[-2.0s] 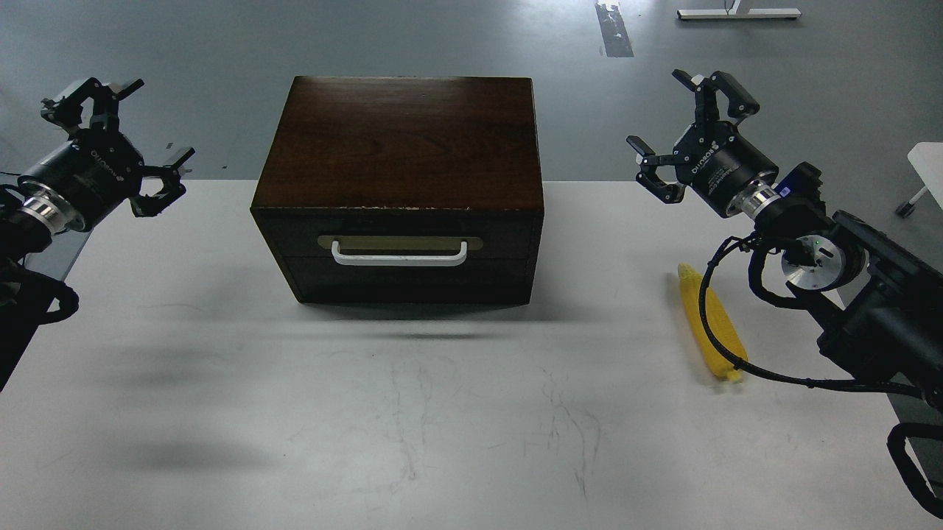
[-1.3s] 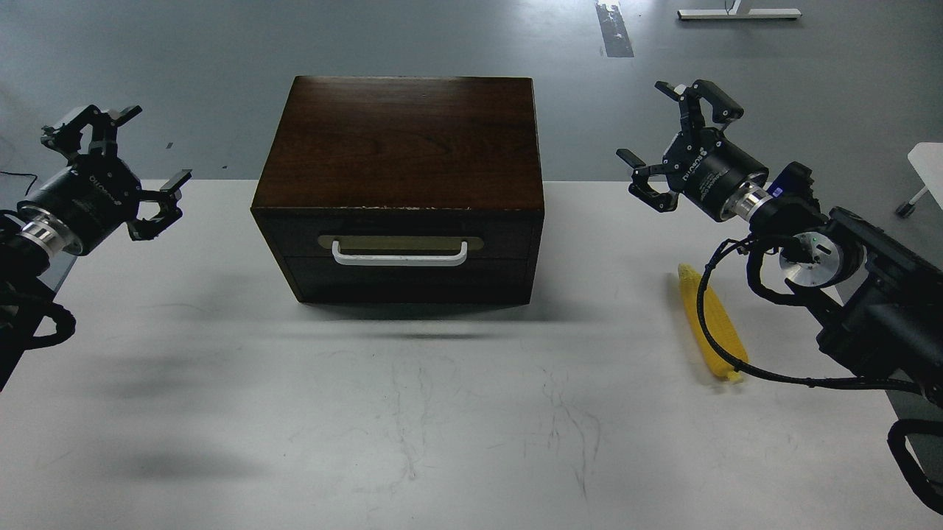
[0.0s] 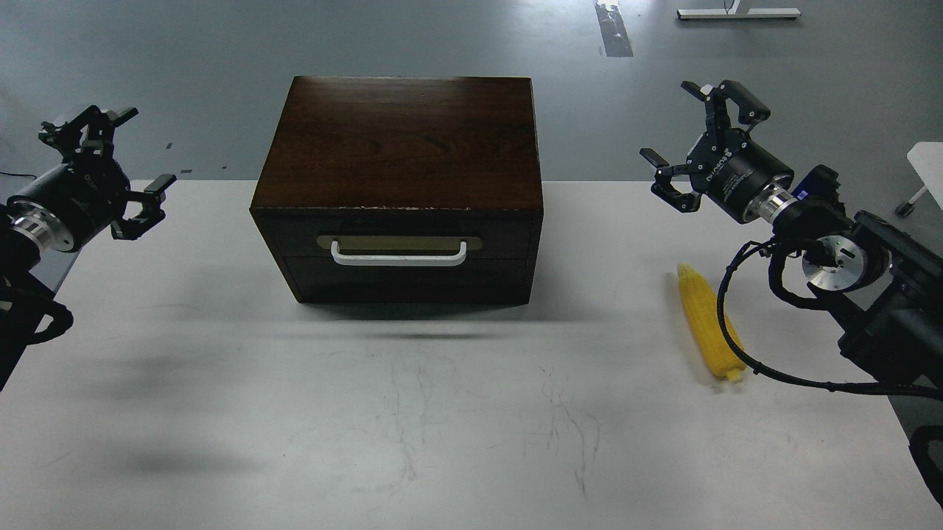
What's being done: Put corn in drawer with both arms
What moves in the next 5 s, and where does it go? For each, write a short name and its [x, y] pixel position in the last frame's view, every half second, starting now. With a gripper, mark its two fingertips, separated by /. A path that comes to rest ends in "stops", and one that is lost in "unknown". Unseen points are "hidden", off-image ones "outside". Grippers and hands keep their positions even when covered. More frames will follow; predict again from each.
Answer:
robot's left gripper: [121, 105]/[163, 166] outside/[76, 47] [269, 36]/[228, 21] [411, 219]/[382, 146] [385, 258]/[361, 189] [404, 278]/[382, 205] [410, 299]/[389, 229] [413, 304]/[390, 238] [408, 306]/[382, 244] [411, 313]/[386, 252] [394, 307]/[378, 240]
robot's right gripper: [686, 87]/[646, 147] [698, 84]/[658, 146] [708, 94]/[669, 155] [712, 109]/[672, 168] [713, 125]/[673, 182] [715, 134]/[675, 190] [711, 139]/[672, 194] [707, 149]/[669, 203] [708, 152]/[670, 206] [708, 157]/[670, 211] [707, 159]/[669, 214]

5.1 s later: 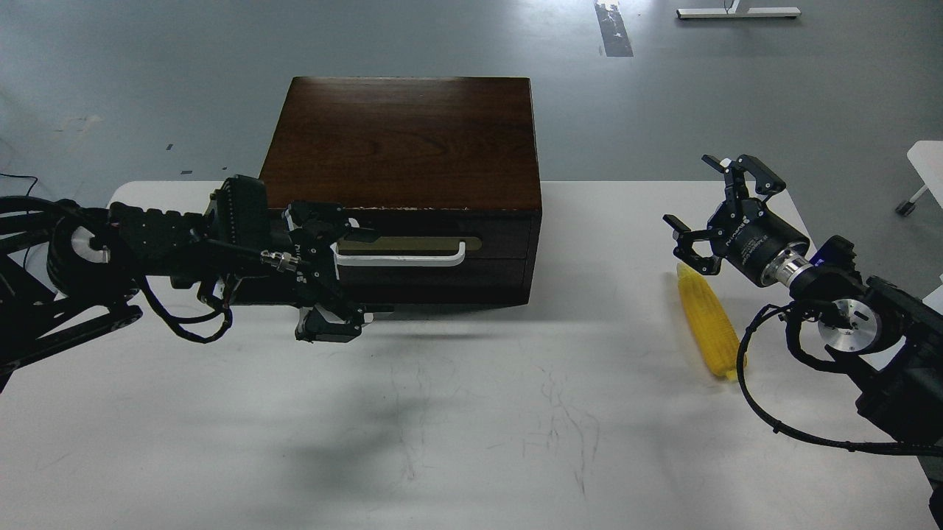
wooden drawer with white handle: [399, 211] [399, 211] [399, 211] [399, 211] [399, 211] [399, 211] [399, 216] [401, 226] [399, 239] [395, 250] [395, 256]
robot's left gripper: [392, 311]/[379, 242] [398, 305]/[388, 238] [403, 309]/[392, 243] [405, 318]/[395, 253] [407, 321]/[396, 258] [415, 328]/[405, 264] [418, 333]/[408, 269] [423, 361]/[418, 294] [419, 374]/[415, 305] [405, 382]/[401, 312] [403, 394]/[400, 322]
robot's right gripper: [707, 160]/[669, 214] [708, 162]/[670, 216] [709, 162]/[672, 216] [710, 165]/[672, 219] [710, 166]/[672, 219] [715, 168]/[677, 221] [715, 169]/[677, 221] [715, 168]/[677, 221] [715, 171]/[677, 224] stops

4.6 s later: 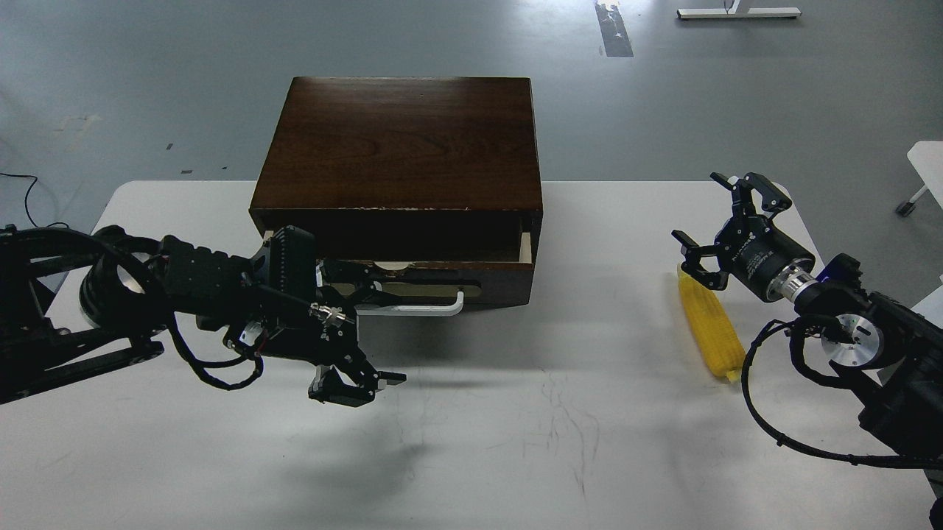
wooden drawer with white handle: [395, 252] [395, 257] [394, 264] [392, 271] [393, 277] [393, 278] [393, 280] [397, 280] [397, 283] stops
robot's left gripper: [403, 387]/[399, 317] [402, 396]/[400, 324] [400, 405]/[398, 332] [396, 418]/[394, 343] [393, 422]/[392, 346] [391, 427]/[390, 351] [392, 428]/[391, 352] [401, 428]/[401, 350] [402, 437]/[402, 358] [396, 432]/[396, 352] [410, 418]/[410, 332]

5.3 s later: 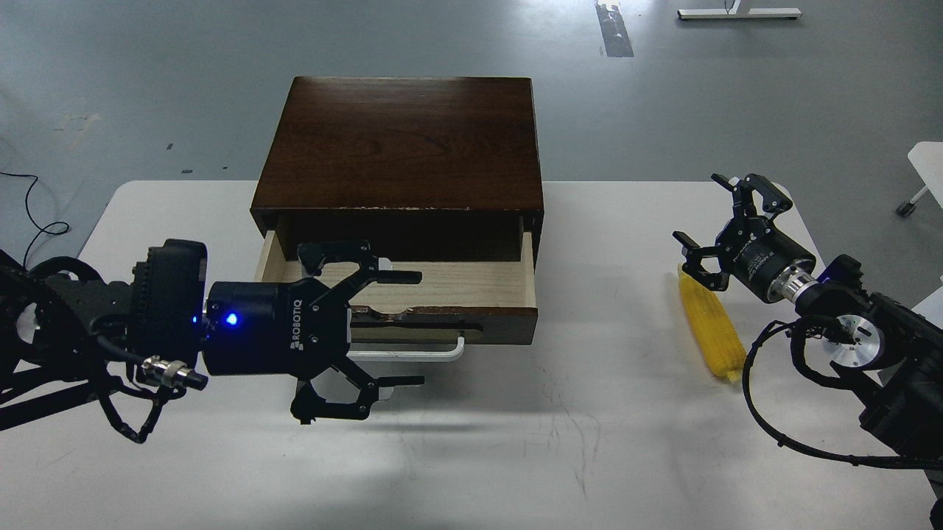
yellow corn cob: [712, 324] [712, 324] [712, 324] [712, 324] [720, 314] [696, 285] [594, 87] [385, 179] [394, 248] [401, 280] [401, 278]
robot's left gripper: [421, 393]/[421, 297] outside [123, 70]/[143, 136] [127, 104]/[146, 166] [127, 115]/[145, 177] [122, 117]/[140, 178] [120, 109]/[139, 171] [102, 101]/[123, 164] [89, 99]/[111, 163] [92, 100]/[113, 164] [100, 96]/[123, 160]
robot's right gripper: [716, 178]/[679, 231] [728, 160]/[690, 214] [716, 164]/[717, 216] [695, 300]/[741, 295] [696, 319]/[715, 314] [685, 297]/[695, 294] [580, 97]/[590, 86] [388, 203]/[392, 183] [395, 269]/[411, 200] [379, 242]/[401, 175] outside

